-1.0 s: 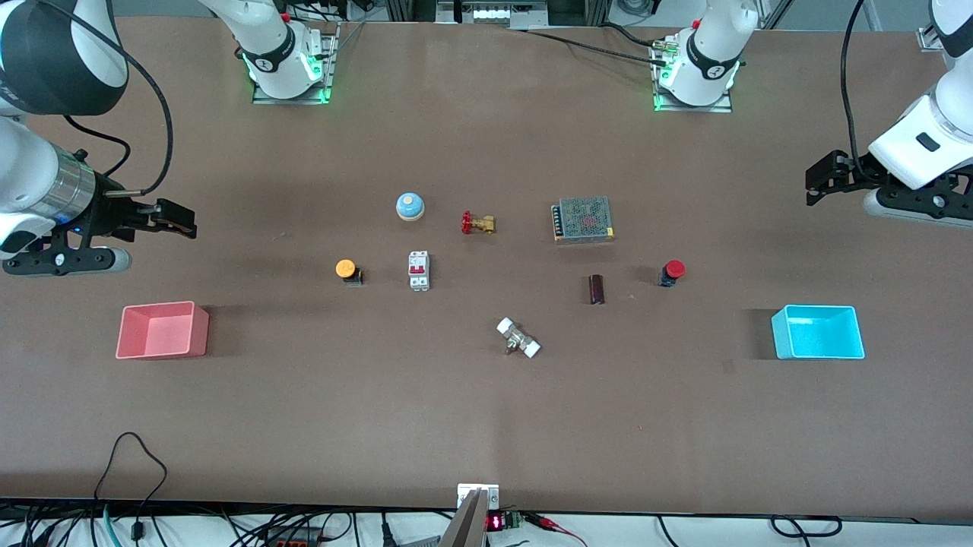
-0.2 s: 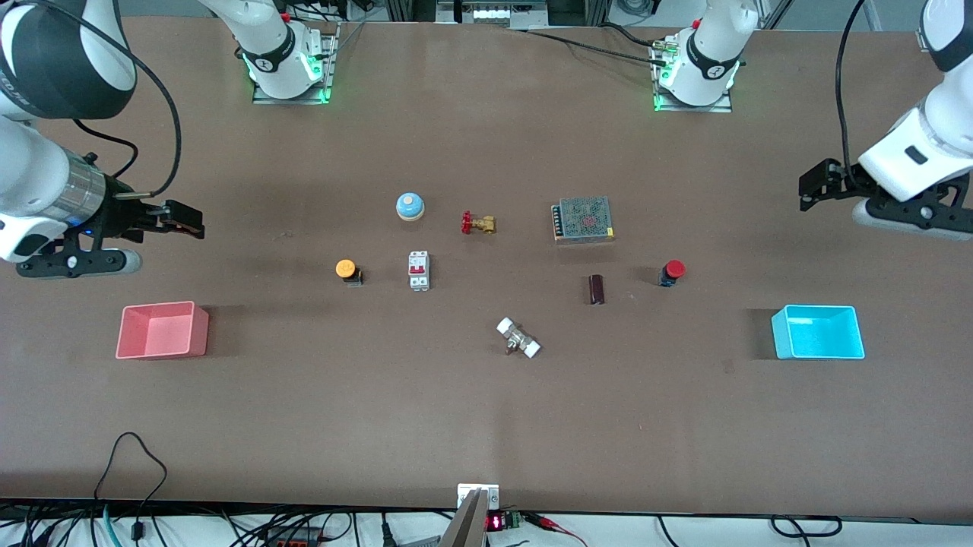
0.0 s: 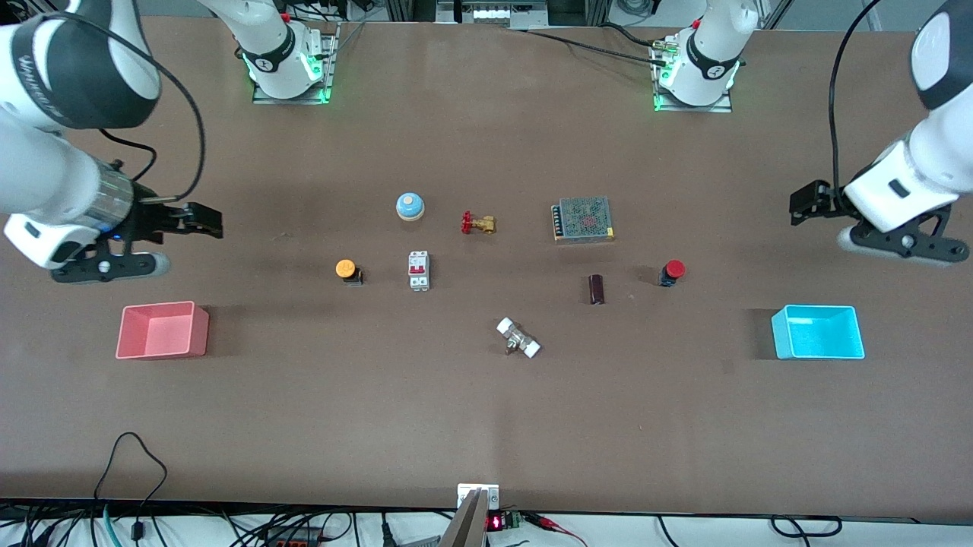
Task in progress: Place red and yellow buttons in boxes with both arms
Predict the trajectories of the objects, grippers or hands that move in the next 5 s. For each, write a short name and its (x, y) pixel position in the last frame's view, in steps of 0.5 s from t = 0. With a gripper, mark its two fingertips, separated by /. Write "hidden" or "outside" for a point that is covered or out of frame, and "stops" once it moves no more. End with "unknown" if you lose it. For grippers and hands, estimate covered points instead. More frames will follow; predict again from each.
yellow push button: (348, 272) (348, 272) (348, 272) (348, 272) (348, 272) (348, 272) (348, 272) (338, 274) (298, 284) (242, 299) (186, 315)
red push button: (672, 273) (672, 273) (672, 273) hidden hidden hidden (733, 293) (810, 302) (852, 316) (840, 321) (828, 325)
robot's left gripper: (795, 220)/(855, 230) (714, 268)/(765, 275) (680, 276)/(724, 281) (653, 270)/(693, 274) (650, 268)/(681, 272) (654, 272)/(674, 275) (693, 291)/(708, 292) (807, 302)/(825, 301) (831, 333)/(847, 331) (816, 332)/(831, 331) (806, 329)/(823, 329)
robot's right gripper: (163, 239)/(218, 233) (229, 254)/(280, 247) (301, 268)/(346, 263) (315, 273)/(357, 269) (320, 274)/(361, 269) (326, 275)/(366, 270) (335, 277)/(359, 273) (338, 280)/(356, 277) (261, 292)/(282, 287) (166, 323)/(187, 316) (152, 334)/(172, 328)

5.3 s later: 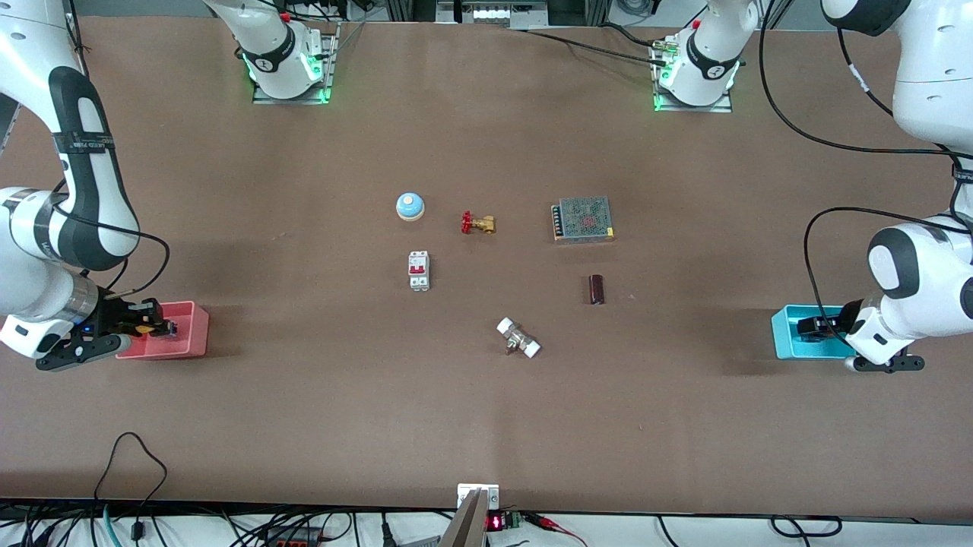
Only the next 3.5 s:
robot's left gripper: (800, 330)/(834, 329) (837, 312)/(885, 312) (847, 249)/(905, 252) (806, 222)/(867, 231) (824, 216)/(889, 222) (813, 198)/(878, 205) stops
robot's right gripper: (142, 332)/(162, 326) (150, 335)/(169, 330) (151, 336)/(169, 330) (152, 336)/(173, 330) (144, 337)/(178, 328) (129, 308)/(176, 293) (142, 238)/(201, 225) (150, 226)/(209, 217)

